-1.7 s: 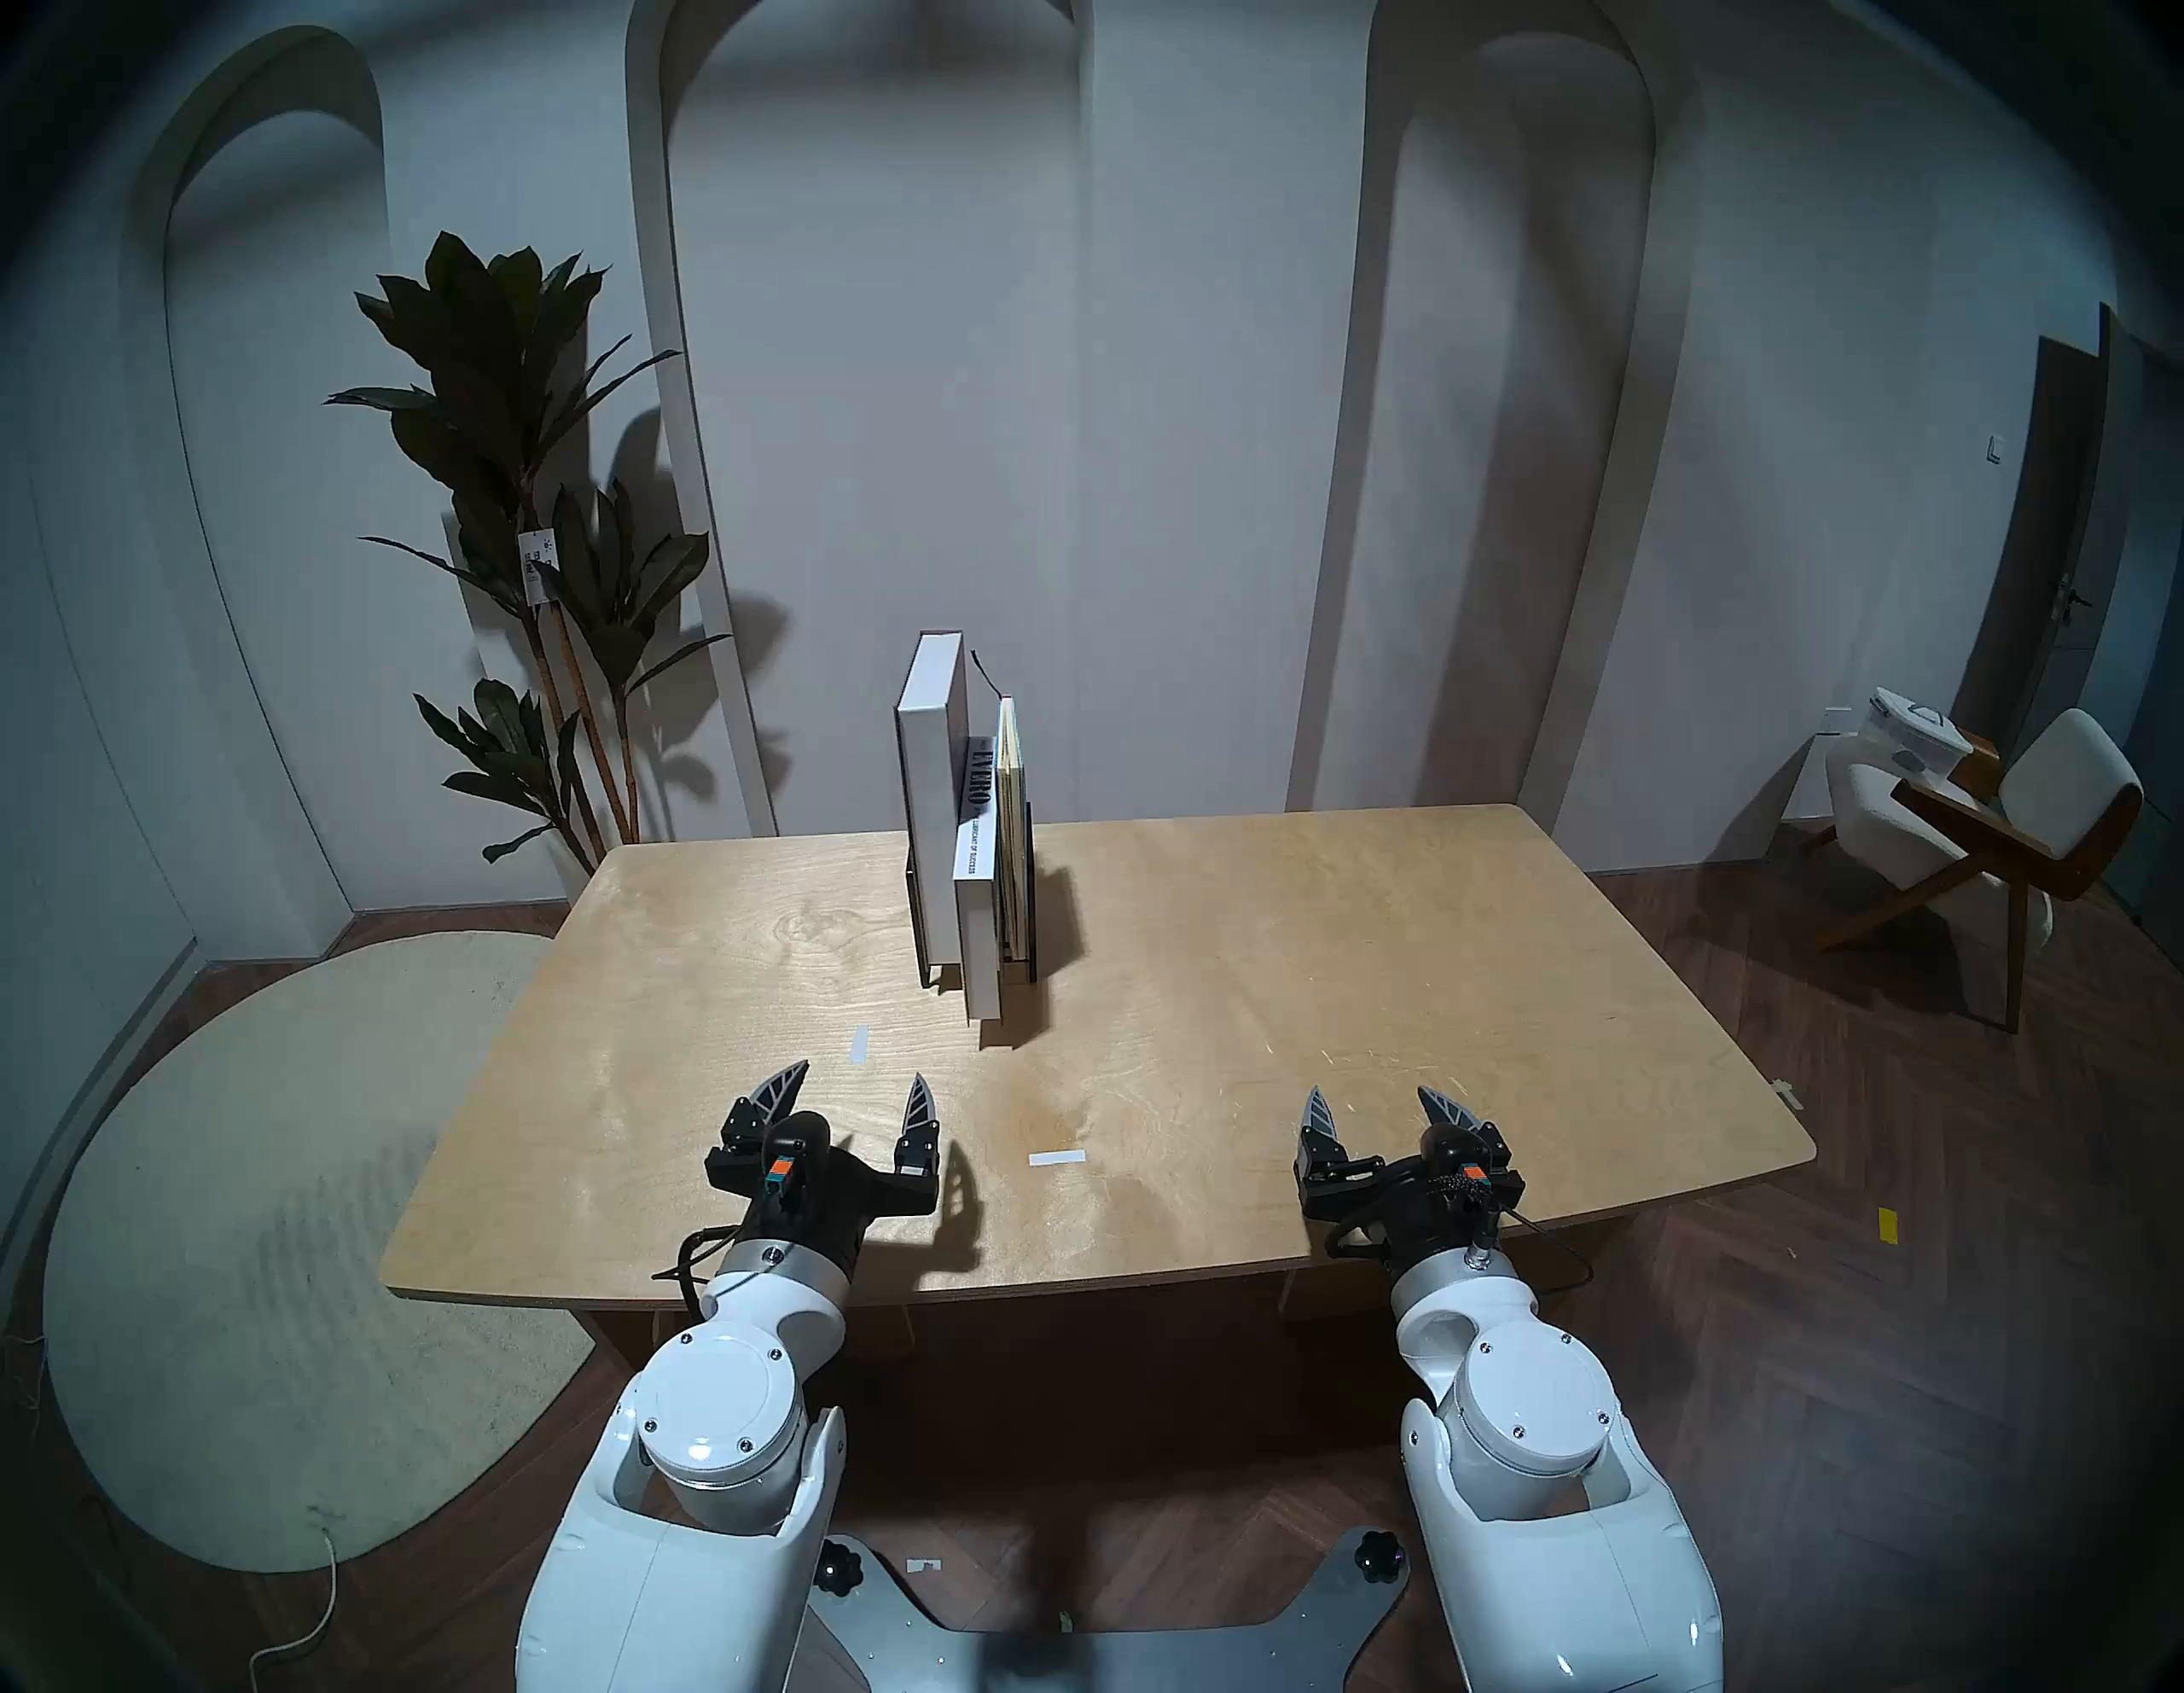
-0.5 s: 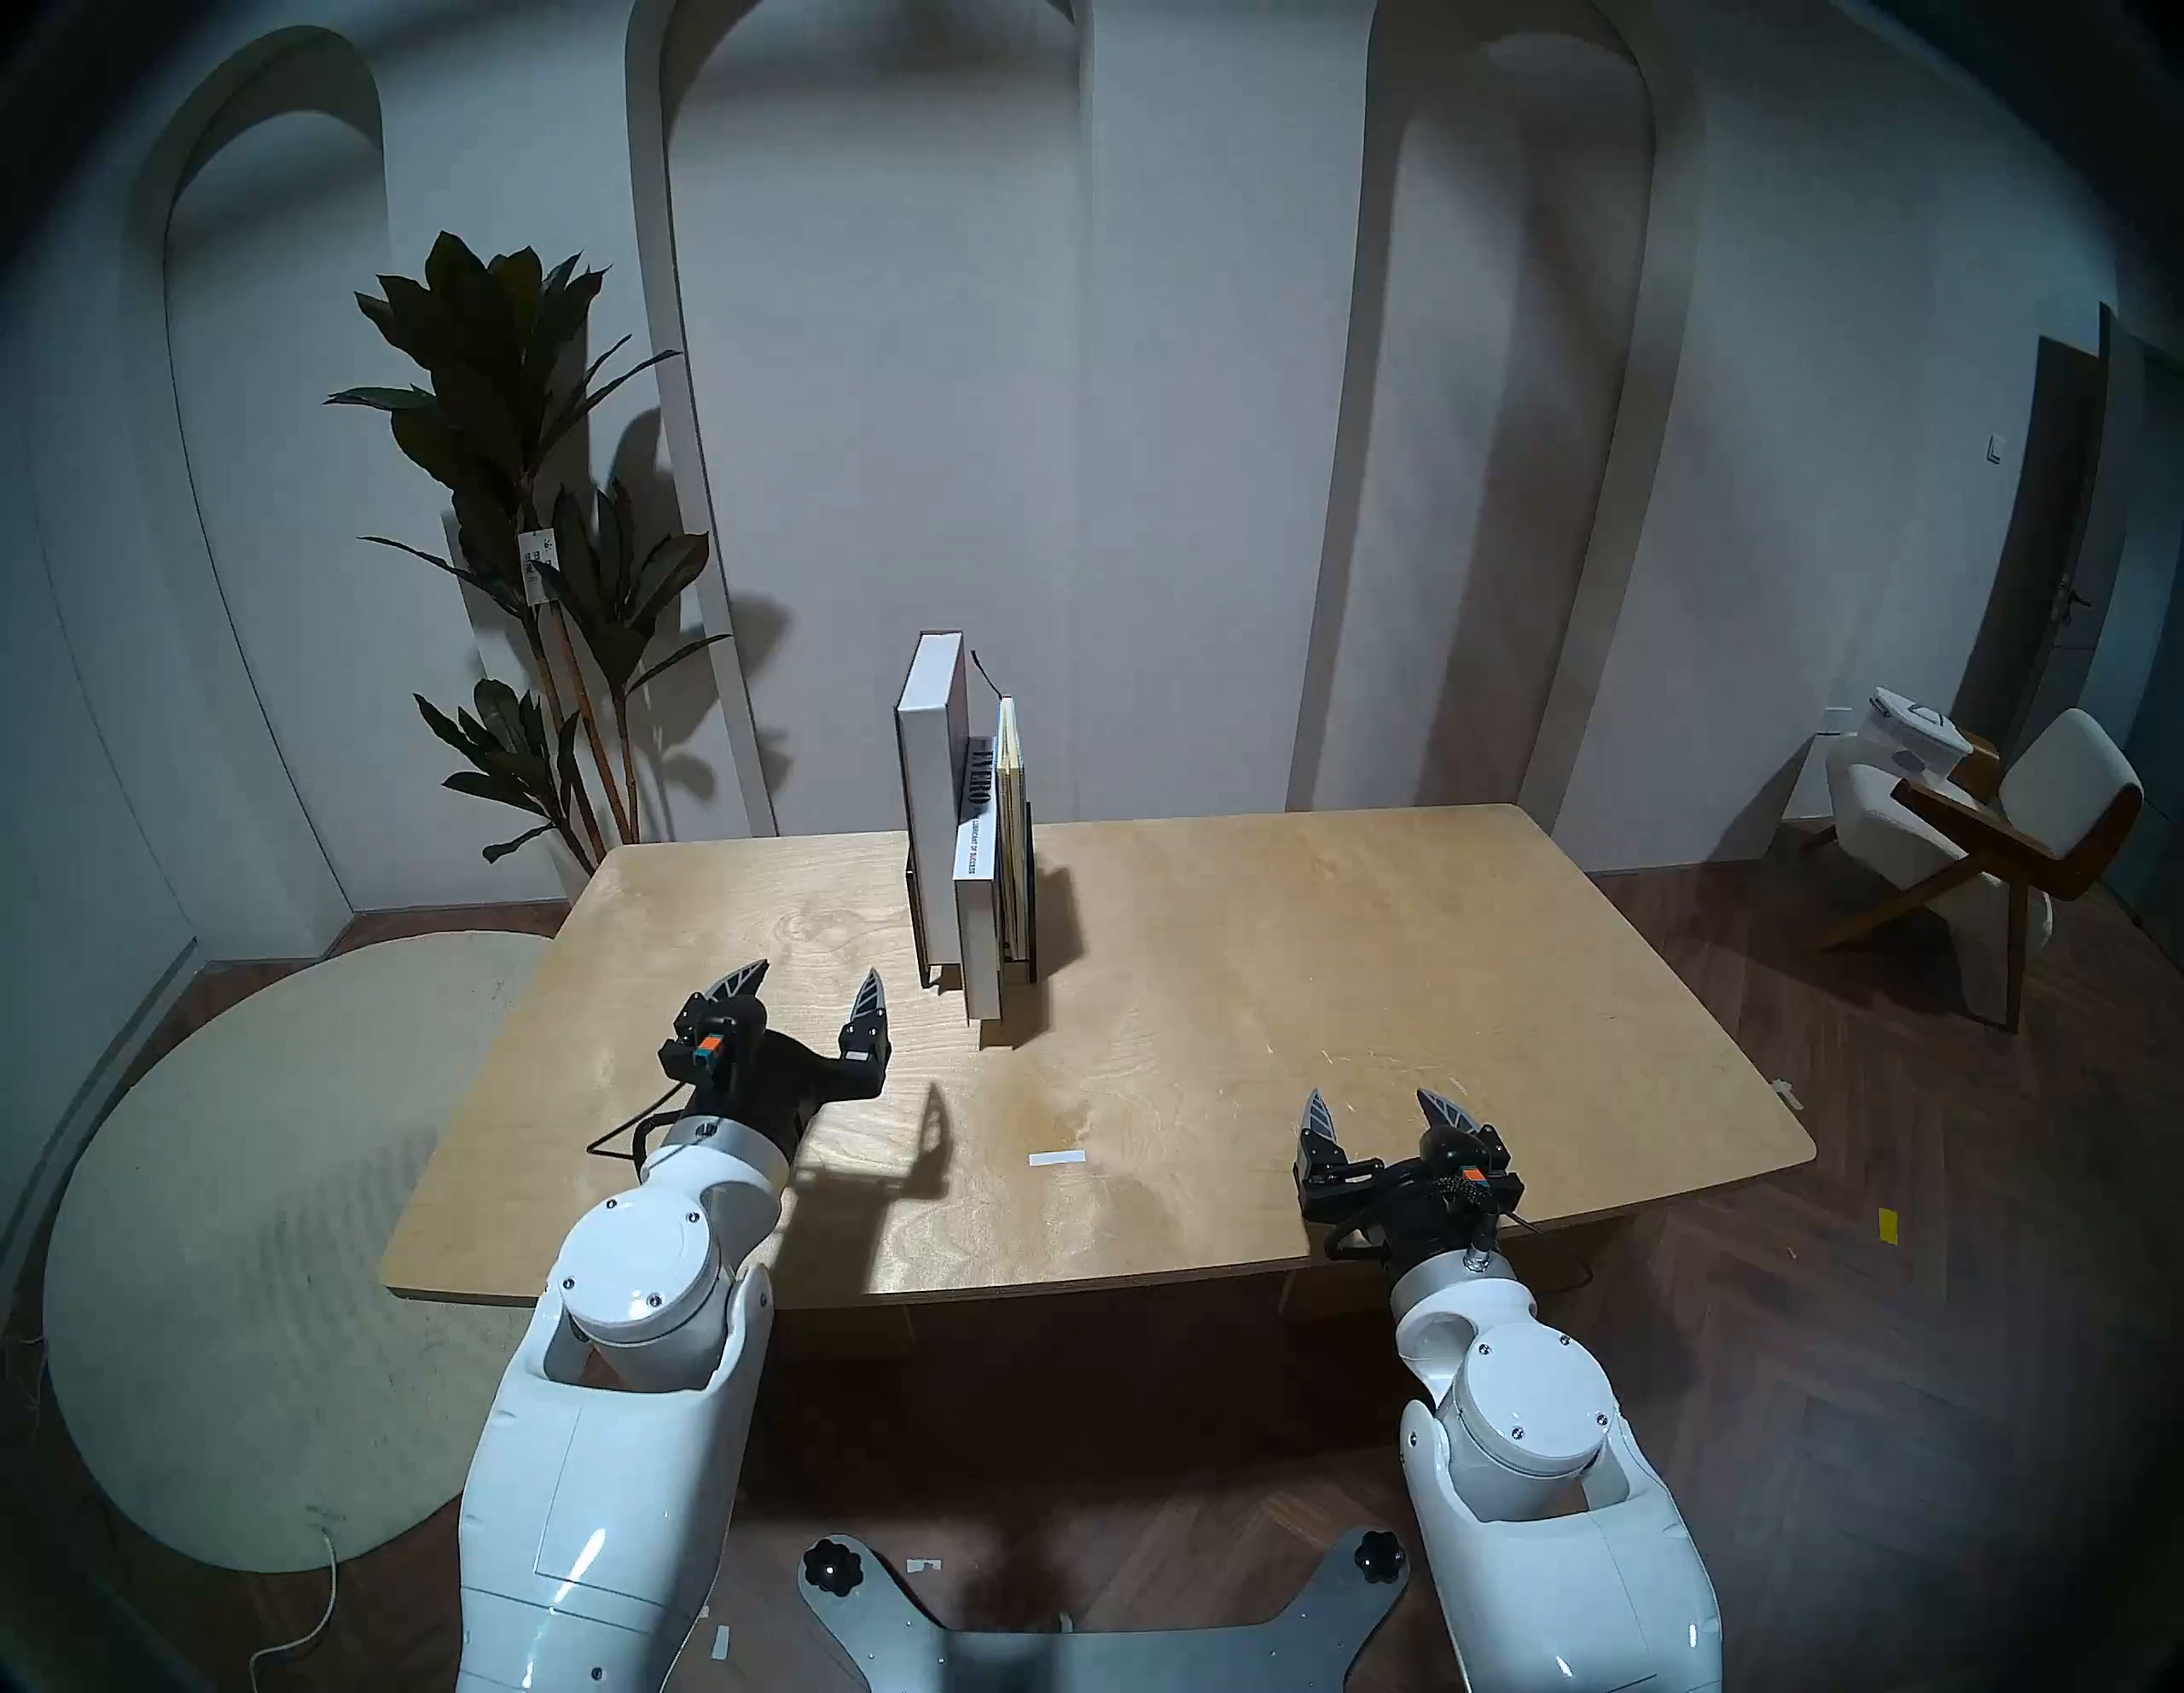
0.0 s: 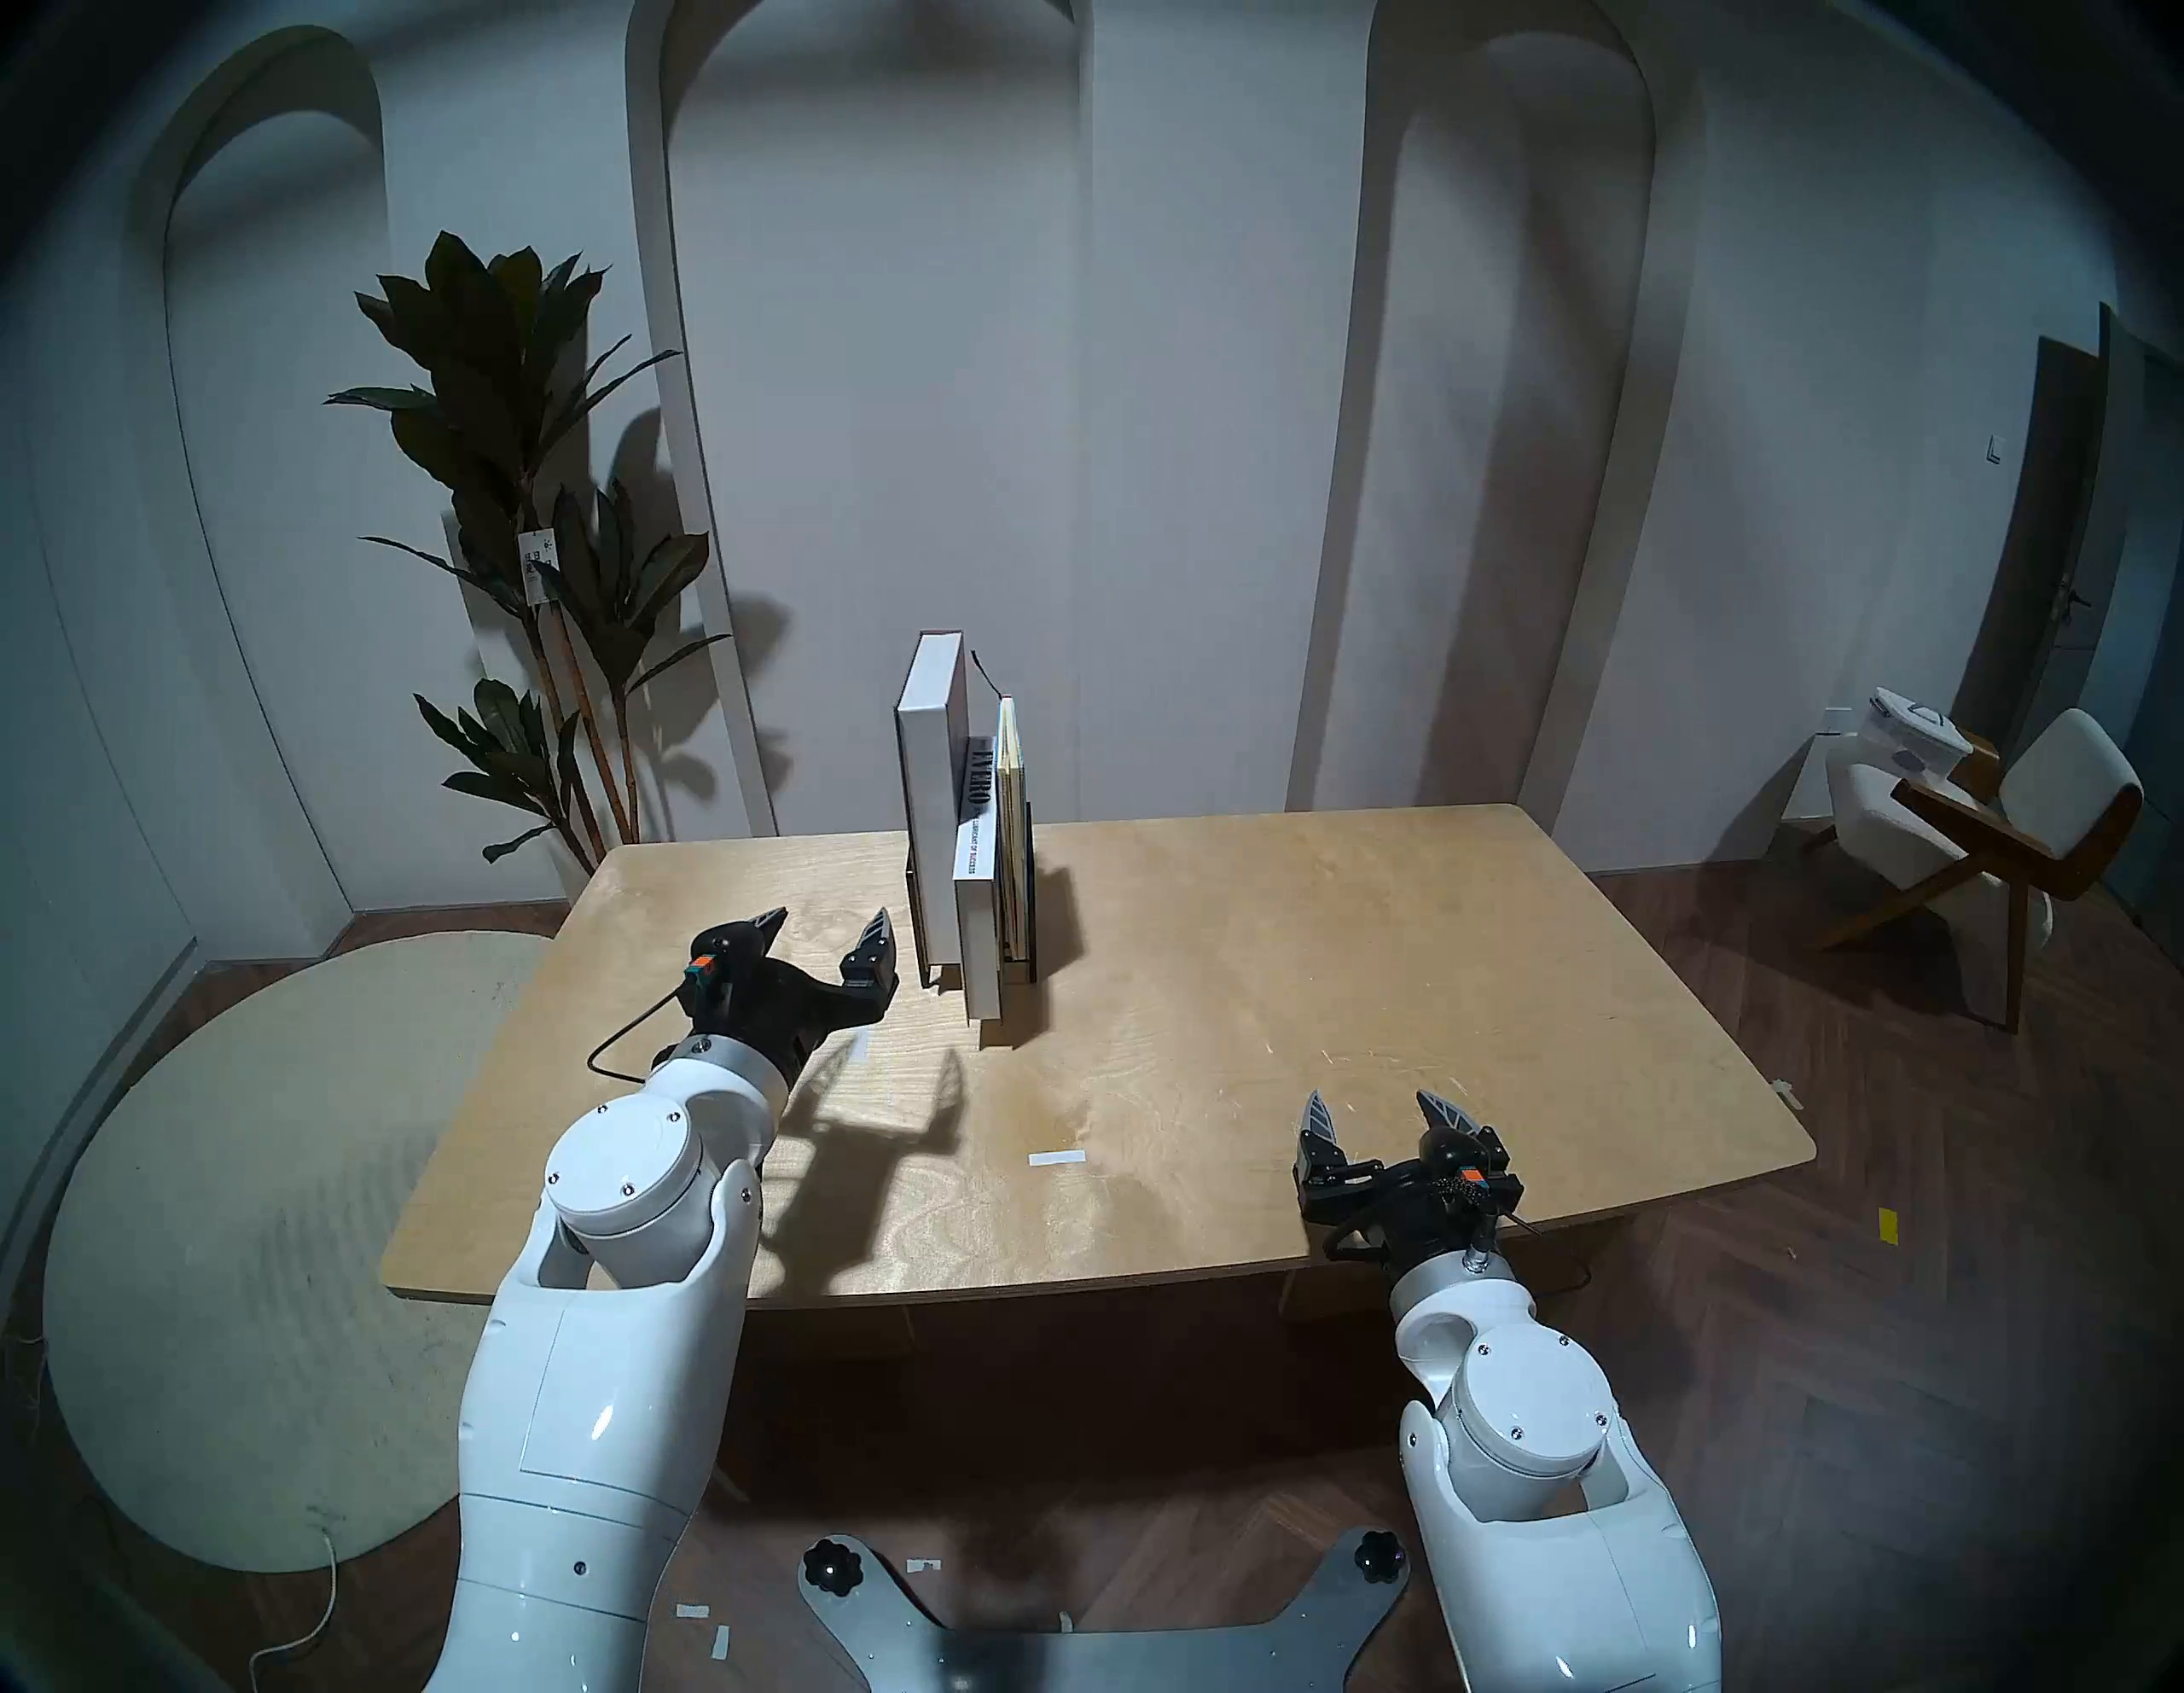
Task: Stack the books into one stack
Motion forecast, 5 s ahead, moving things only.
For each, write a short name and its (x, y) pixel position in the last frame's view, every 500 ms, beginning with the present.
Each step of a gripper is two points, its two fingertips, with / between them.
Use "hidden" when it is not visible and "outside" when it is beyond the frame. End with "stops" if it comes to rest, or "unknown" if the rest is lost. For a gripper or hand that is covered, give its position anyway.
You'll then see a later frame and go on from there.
large pinkish-brown HOMES book: (935, 802) (935, 802) (935, 802) (935, 802) (935, 802) (935, 802) (935, 802) (932, 799) (955, 775) (920, 684) (863, 586)
brown book with white spine: (979, 884) (979, 884) (979, 884) (979, 884) (979, 884) (979, 884) (979, 884) (979, 884) (959, 884) (948, 886) (923, 888)
robot's left gripper: (774, 916)/(869, 916) (830, 876)/(918, 872) (837, 788)/(924, 784) (870, 772)/(952, 772) (872, 751)/(953, 751) (881, 738)/(961, 741) (881, 725)/(961, 732) (892, 739)/(967, 745) (918, 712)/(955, 717) (911, 643)/(952, 651) (815, 537)/(859, 543)

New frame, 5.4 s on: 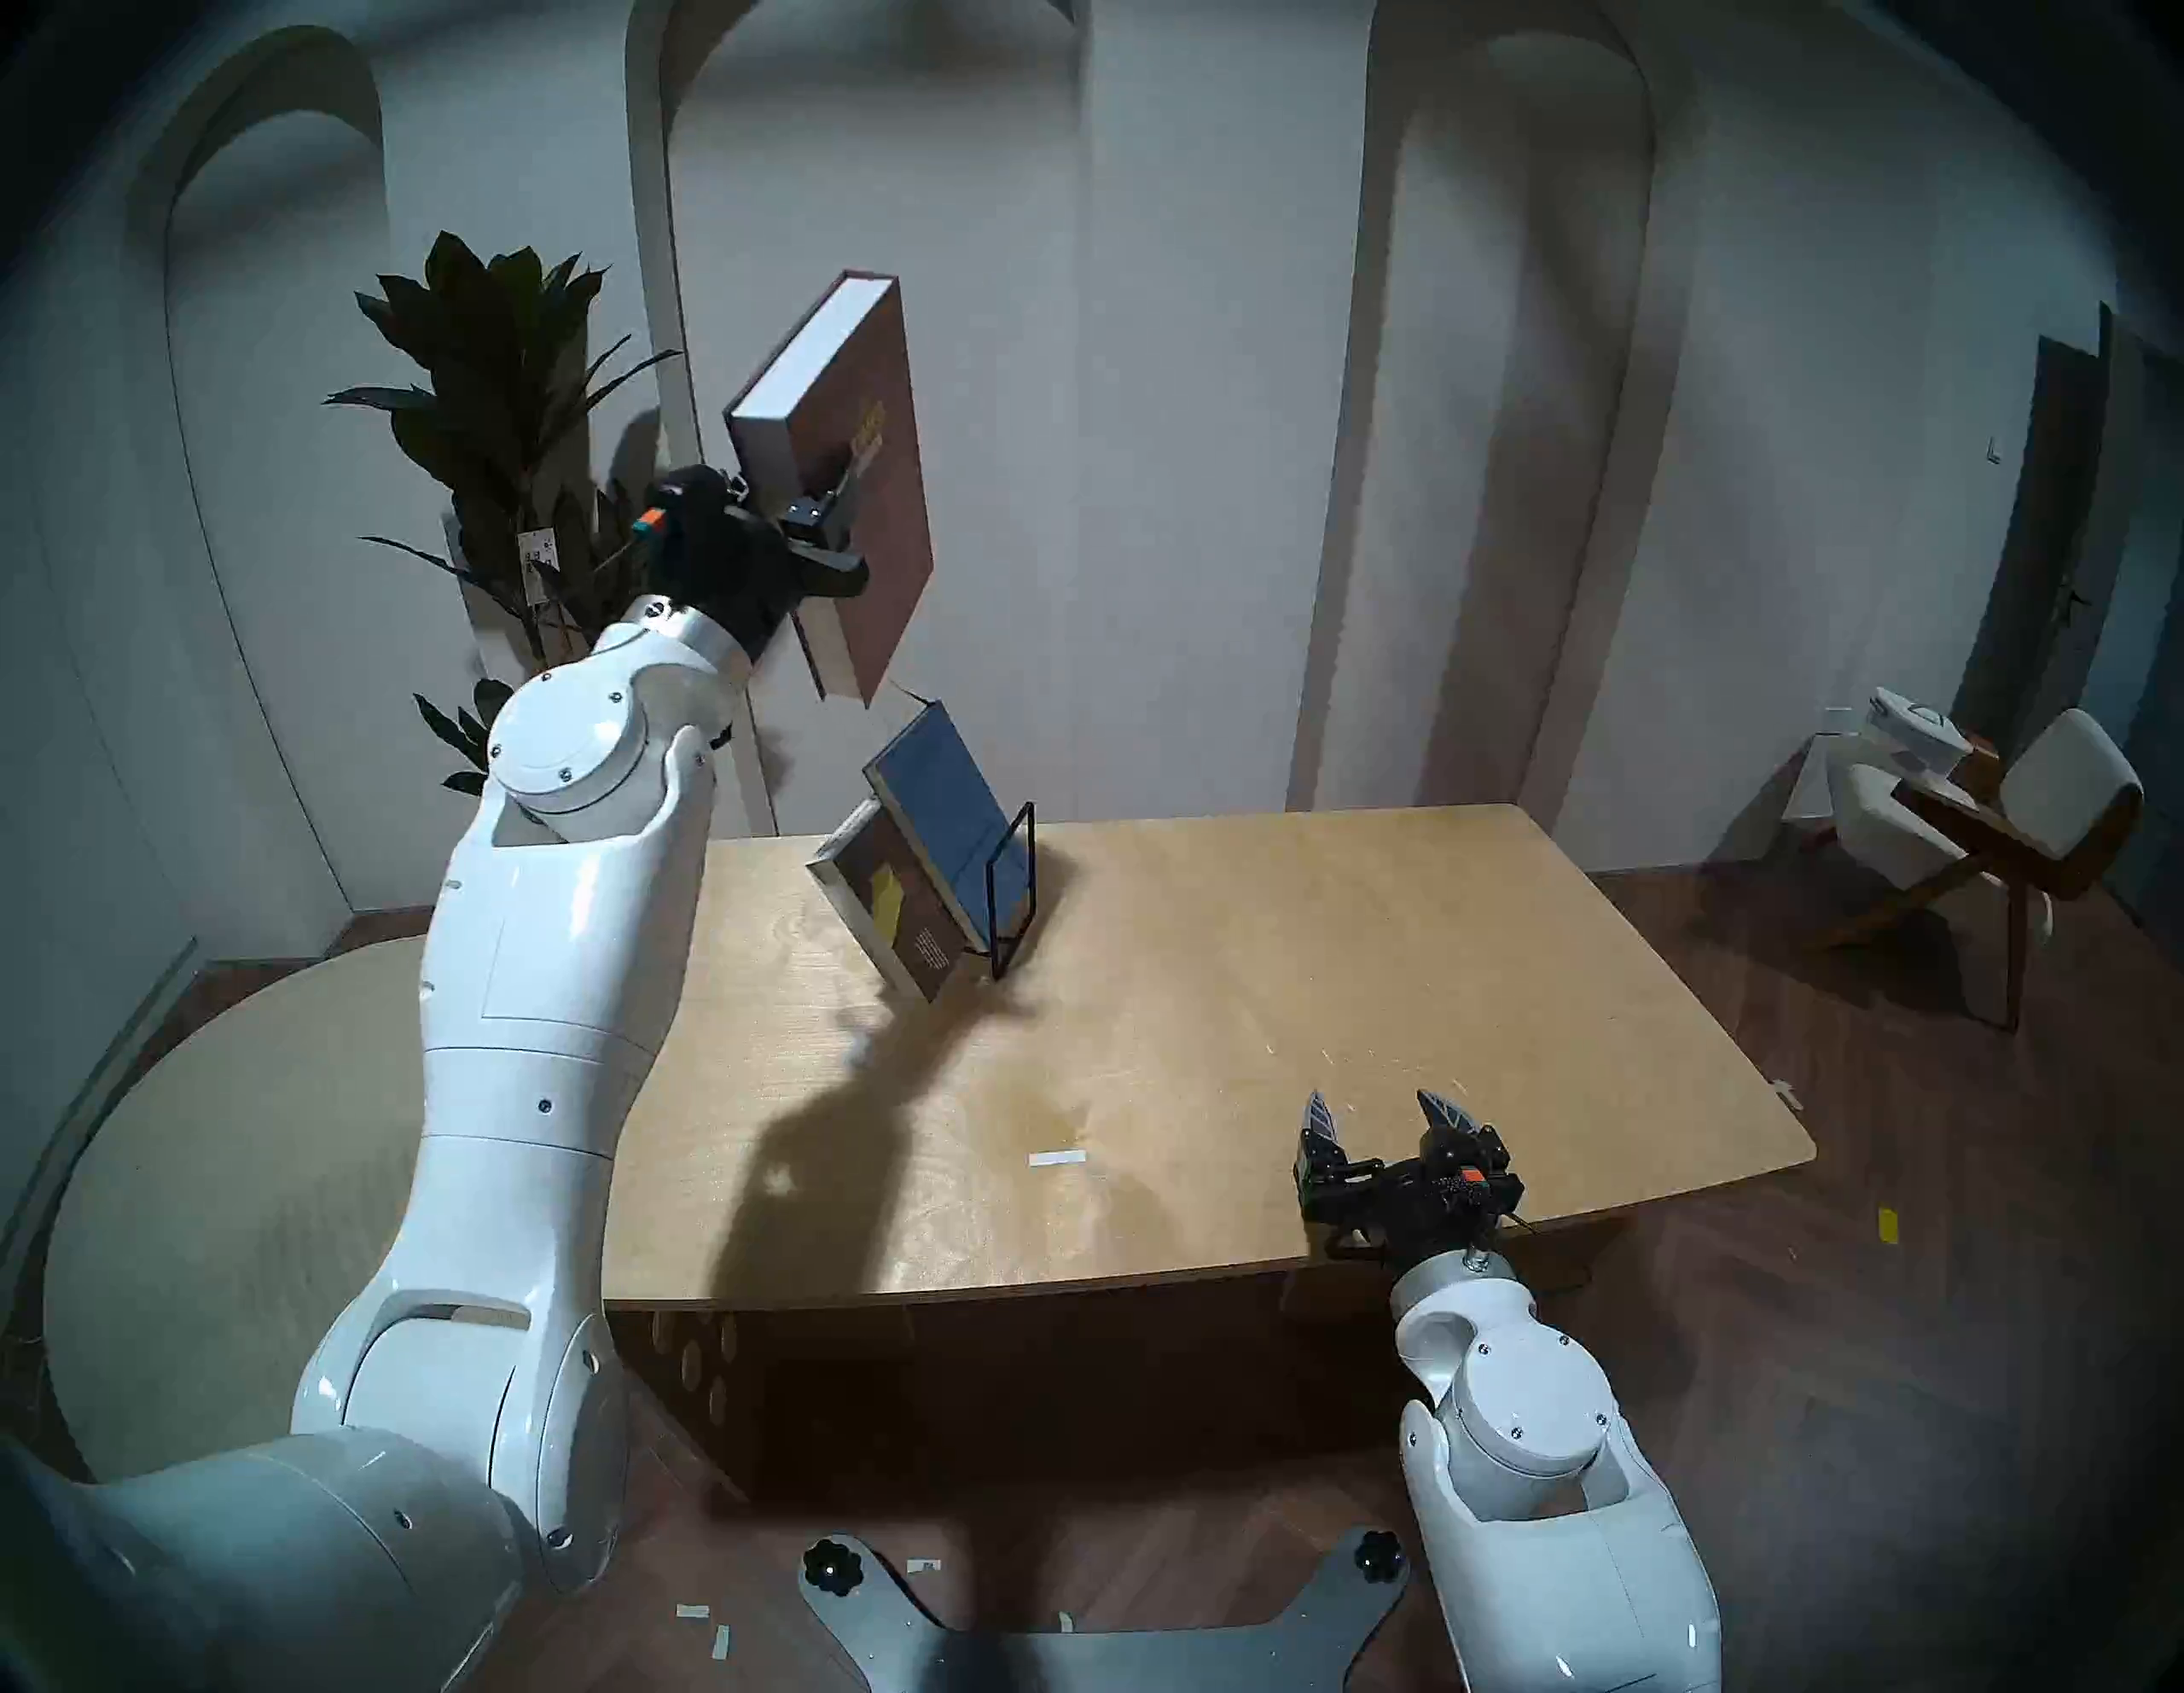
large pinkish-brown HOMES book: (836, 485) (874, 437) (920, 591) (860, 724) (816, 816) (863, 918) (863, 905) (787, 875) (755, 899) (790, 1006) (826, 1113)
robot's left gripper: (788, 445)/(835, 454) (814, 407)/(868, 437) (934, 606)/(973, 656) (866, 719)/(892, 768) (847, 831)/(867, 874) (903, 947)/(919, 987) (916, 957)/(930, 996) (817, 796)/(836, 837) (774, 948)/(779, 990) (760, 1062)/(762, 1106) (860, 1157)/(864, 1201)
robot's right gripper: (1404, 1088)/(1306, 1090) (1404, 1089)/(1305, 1092) (1403, 1091)/(1305, 1093) (1455, 1080)/(1355, 1079) (1675, 1023)/(1559, 1009) (1789, 946)/(1667, 927) (1815, 911)/(1693, 890) (1737, 933)/(1617, 918) (1752, 915)/(1631, 895) (1750, 901)/(1628, 881) (1810, 870)/(1689, 842)

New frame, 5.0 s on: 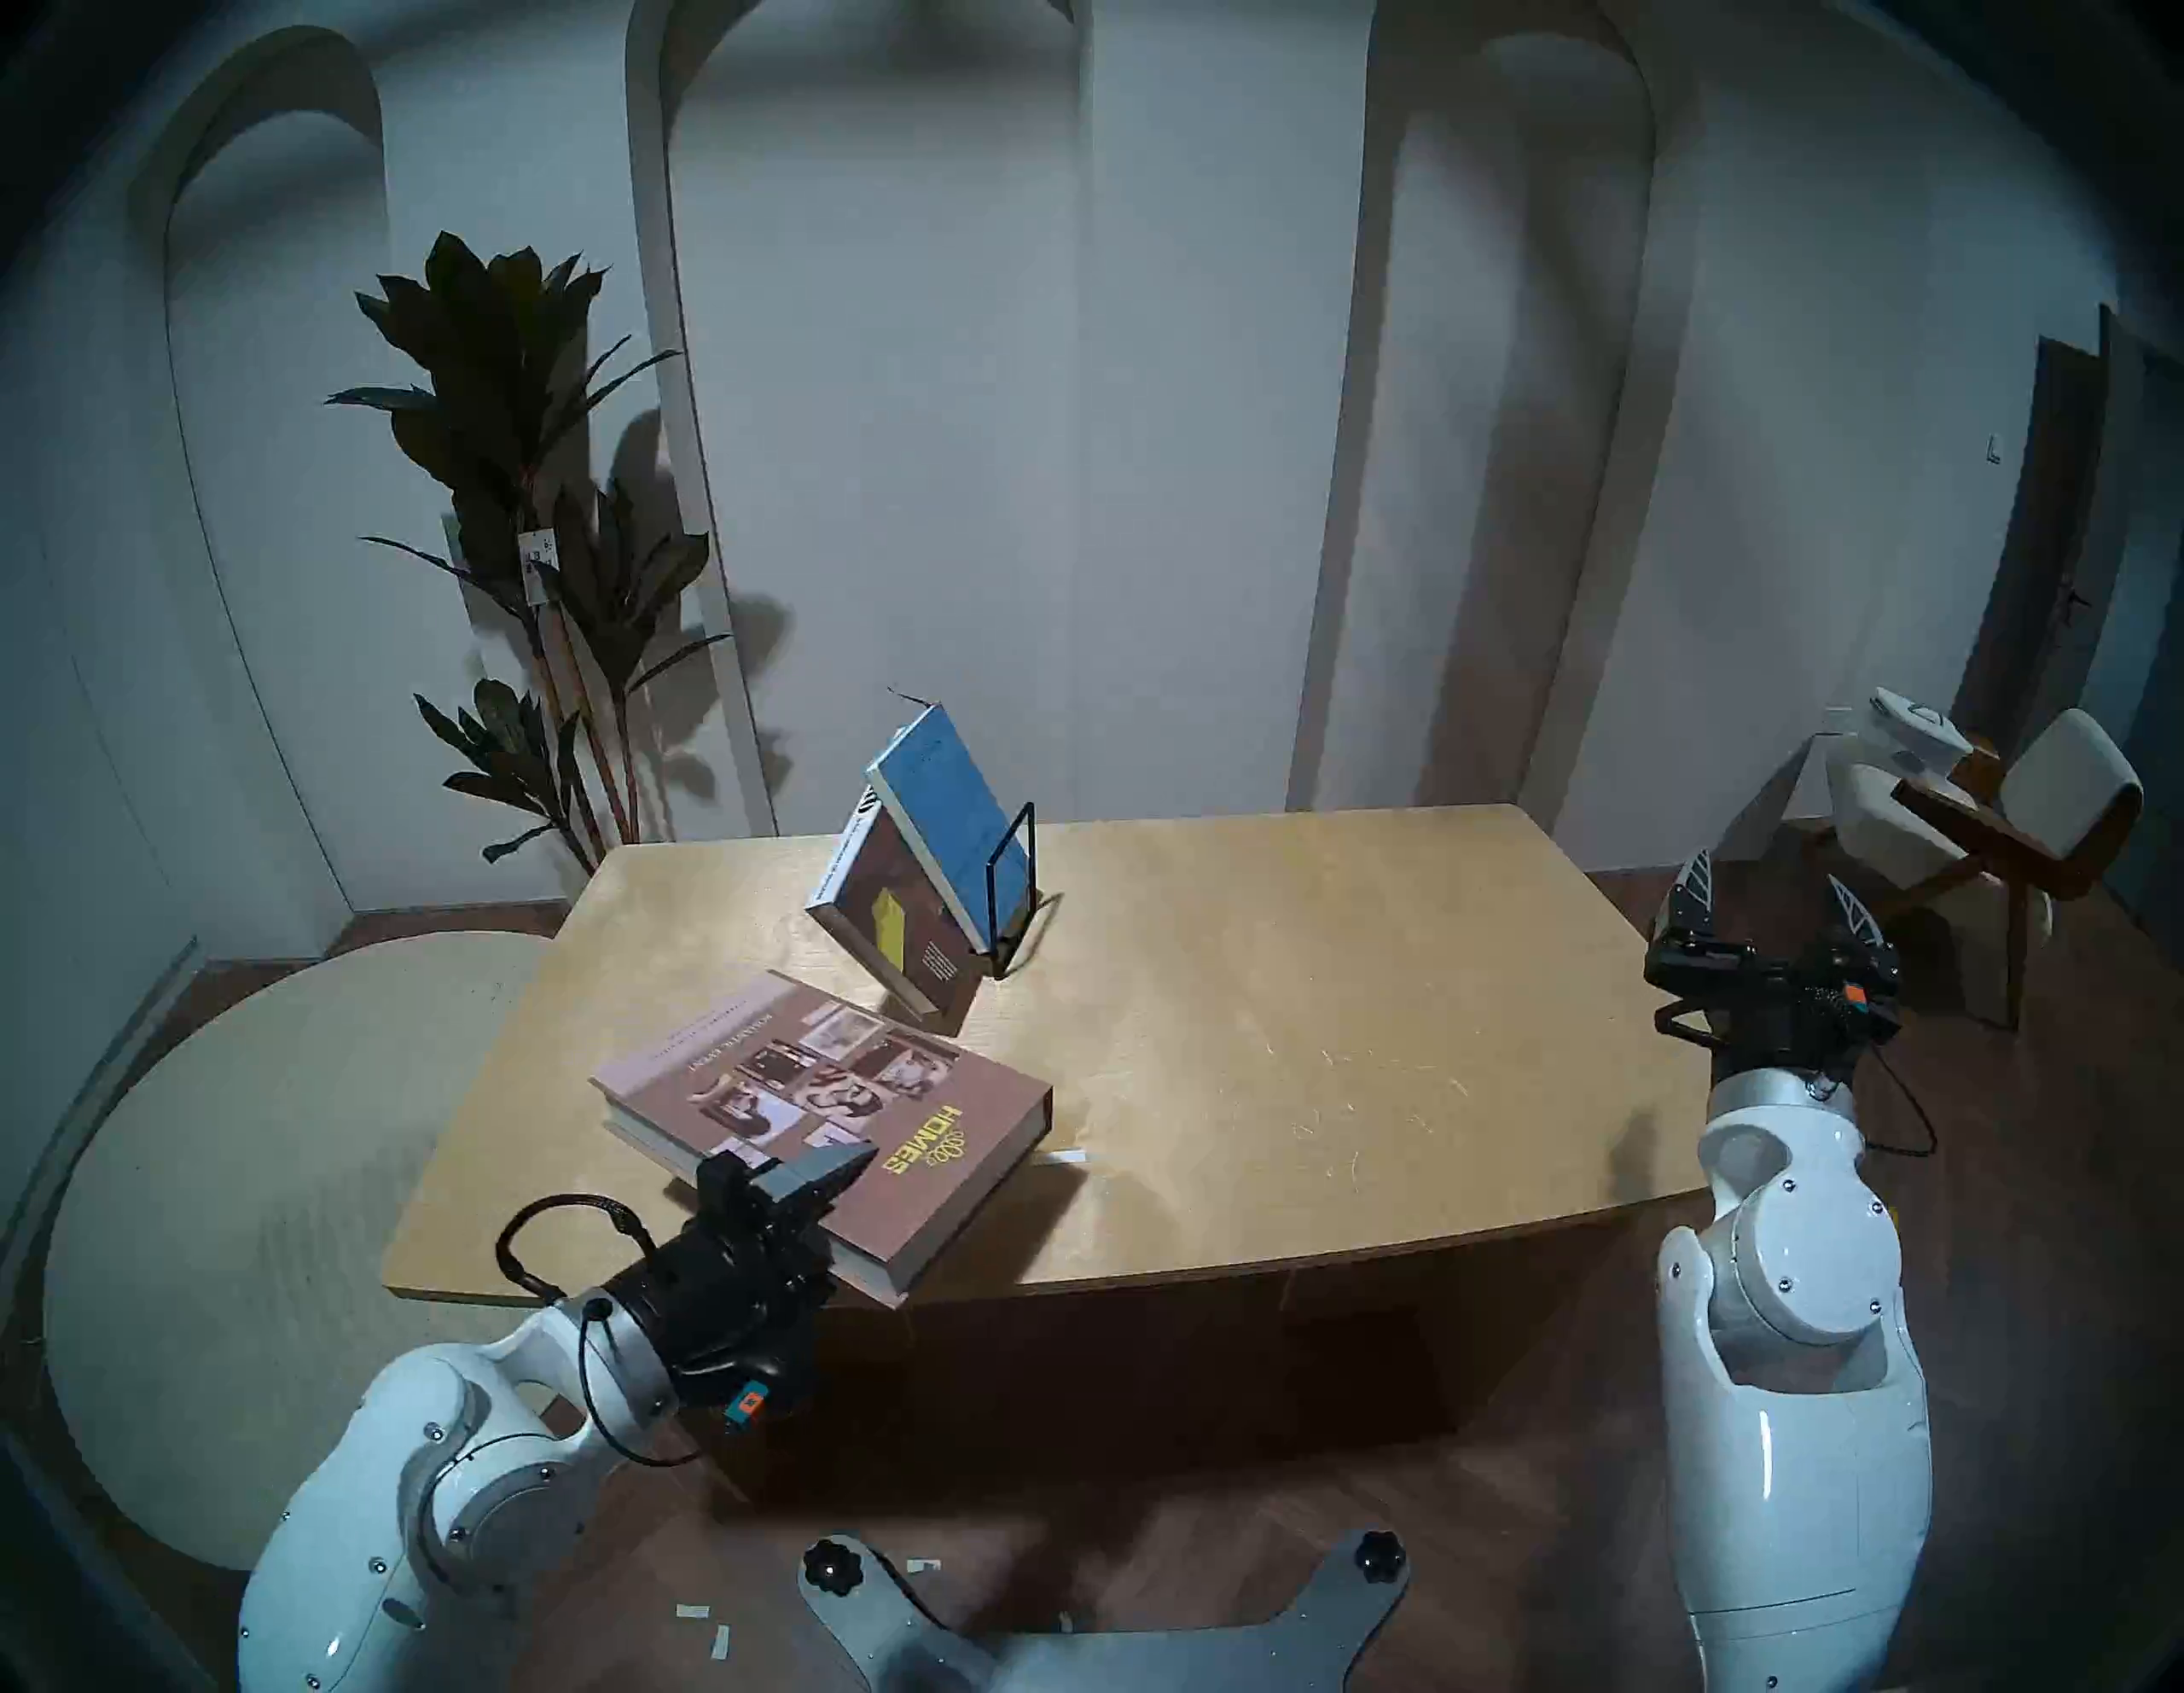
large pinkish-brown HOMES book: (826, 1113) (881, 1109) (928, 1105) (945, 1102) (1024, 1116) (1054, 1092) (1076, 1134) (1068, 1140) (1081, 1133) (1088, 1114) (1093, 1105)
robot's left gripper: (860, 1157)/(864, 1201) (940, 1135)/(951, 1178) (972, 1135)/(979, 1176) (1013, 1128)/(1021, 1171) (1105, 1148)/(1111, 1193) (1148, 1114)/(1157, 1158) (1186, 1172)/(1186, 1246) (1202, 1156)/(1159, 1252) (1278, 1160)/(1203, 1227) (1218, 1122)/(1136, 1168) (1262, 1169)/(1168, 1186)
robot's right gripper: (1810, 870)/(1689, 842) (1809, 917)/(1706, 880) (1805, 901)/(1707, 863) stops

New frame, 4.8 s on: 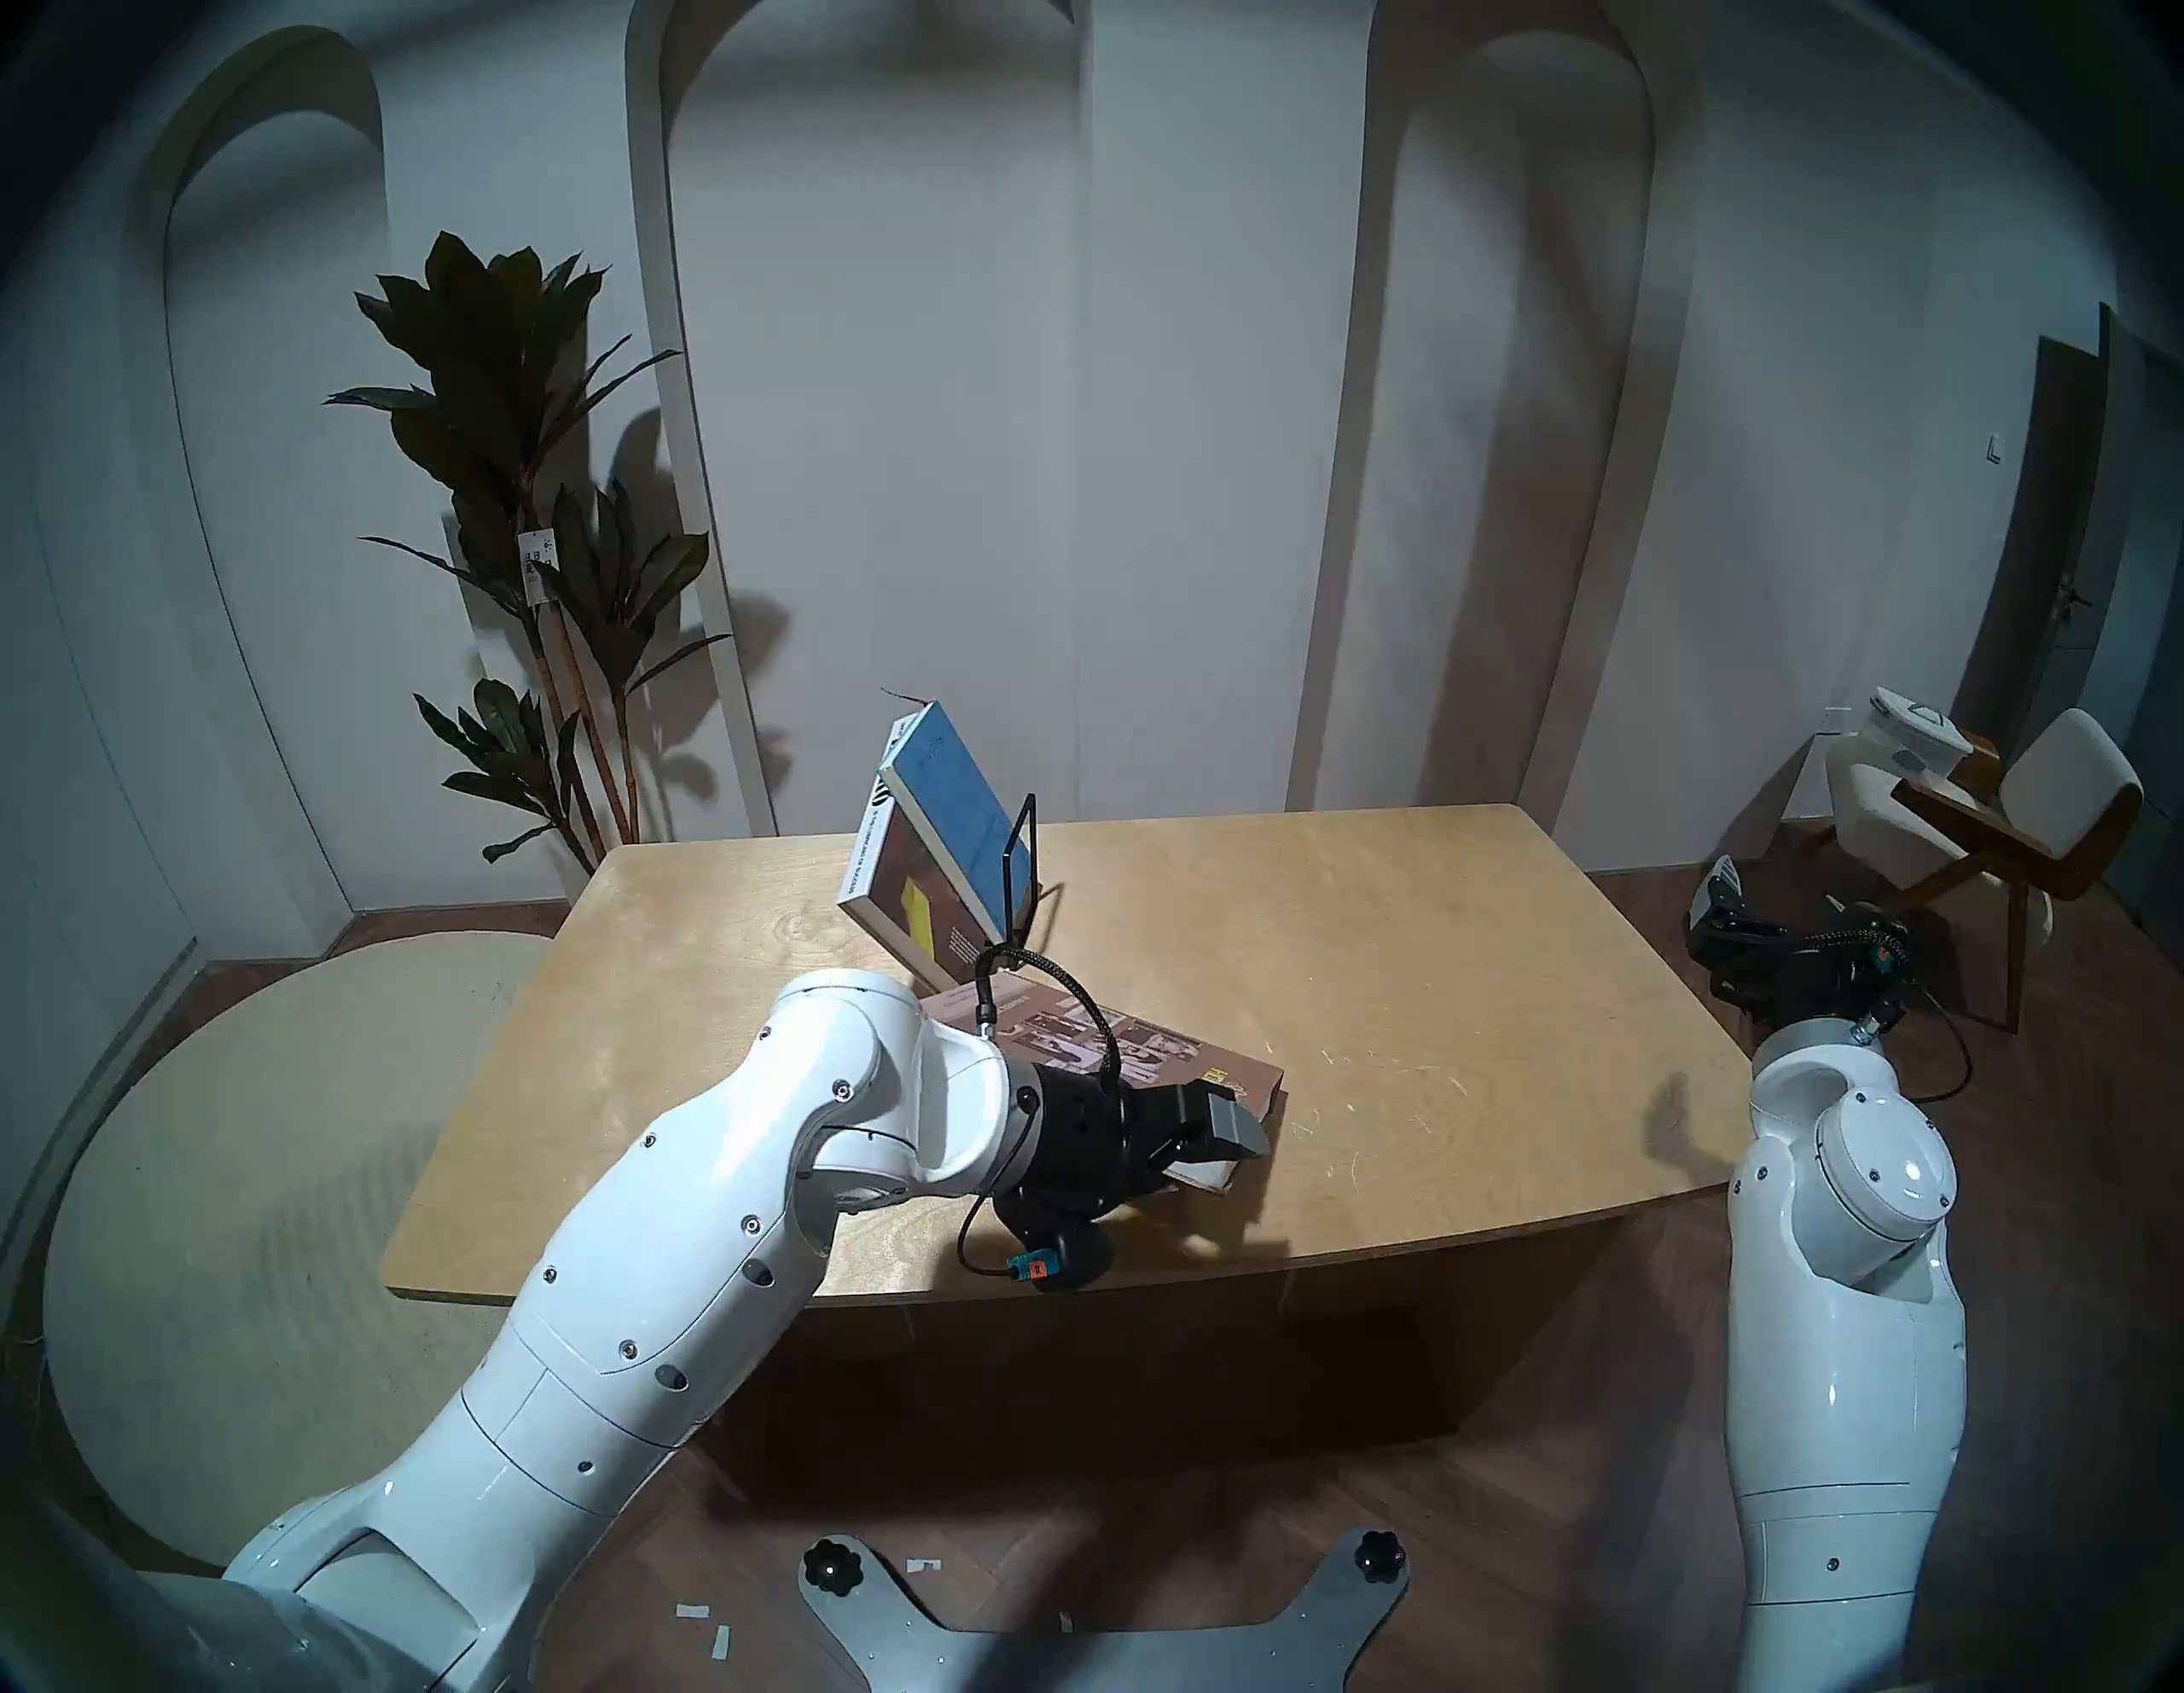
robot's left gripper: (1256, 1153)/(1168, 1187) (1233, 1129)/(1139, 1138) (1025, 859)/(970, 923) (756, 626)/(756, 719) (457, 536)/(519, 628) (386, 616)/(462, 693) (385, 652)/(464, 724) stops
robot's right gripper: (1811, 888)/(1712, 852) (1810, 889)/(1711, 852) (1779, 889)/(1679, 855) (1624, 889)/(1522, 873) (1424, 867)/(1318, 877) (1170, 913)/(1073, 967) (1008, 943)/(927, 1020) (978, 927)/(908, 1001) (931, 915)/(869, 990) (903, 883)/(845, 955) (933, 866)/(875, 931)

